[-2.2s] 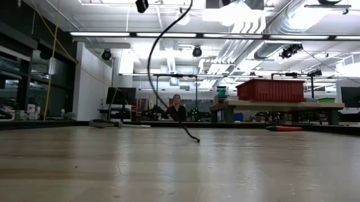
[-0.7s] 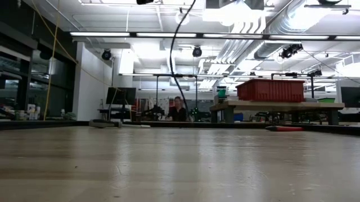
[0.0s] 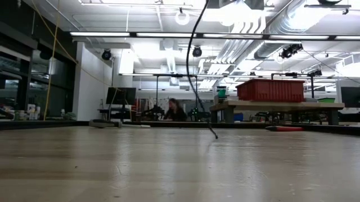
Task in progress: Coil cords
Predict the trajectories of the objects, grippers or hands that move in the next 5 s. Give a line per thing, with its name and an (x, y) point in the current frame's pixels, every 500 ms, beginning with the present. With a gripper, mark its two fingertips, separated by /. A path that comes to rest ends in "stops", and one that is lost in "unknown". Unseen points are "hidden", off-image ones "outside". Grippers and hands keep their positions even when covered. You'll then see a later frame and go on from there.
black cord: (192, 67) (204, 132) (151, 74) (153, 73) (153, 73) (152, 73) (150, 71) (166, 68) (172, 67) (174, 65) (172, 60)
robot's right gripper: outside outside outside outside outside outside/(169, 1) outside outside outside outside outside

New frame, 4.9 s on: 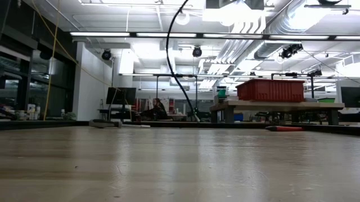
black cord: (172, 61) (170, 58) (206, 29) (173, 47) (194, 21) (198, 25) (182, 48) (181, 34) (196, 34) (196, 34) (199, 33)

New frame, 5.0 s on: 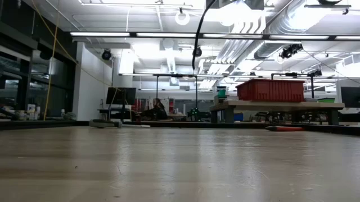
black cord: (199, 33) hidden hidden hidden (165, 27) (160, 26) (160, 26) (164, 25) (179, 24) (181, 22) hidden

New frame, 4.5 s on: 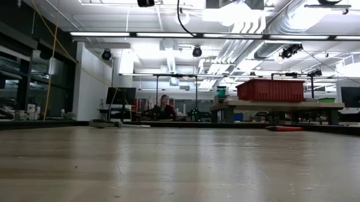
black cord: (181, 22) hidden hidden hidden hidden hidden hidden hidden hidden hidden (160, 4)

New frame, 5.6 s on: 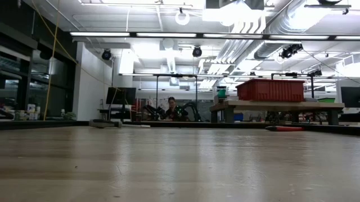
black cord: hidden hidden hidden hidden (155, 3) (160, 10) (165, 14) stops

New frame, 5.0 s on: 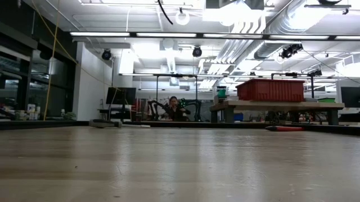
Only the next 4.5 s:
black cord: (164, 13) (187, 9) (206, 7) (227, 7) (229, 7) (232, 4) (241, 22) hidden hidden (173, 22)

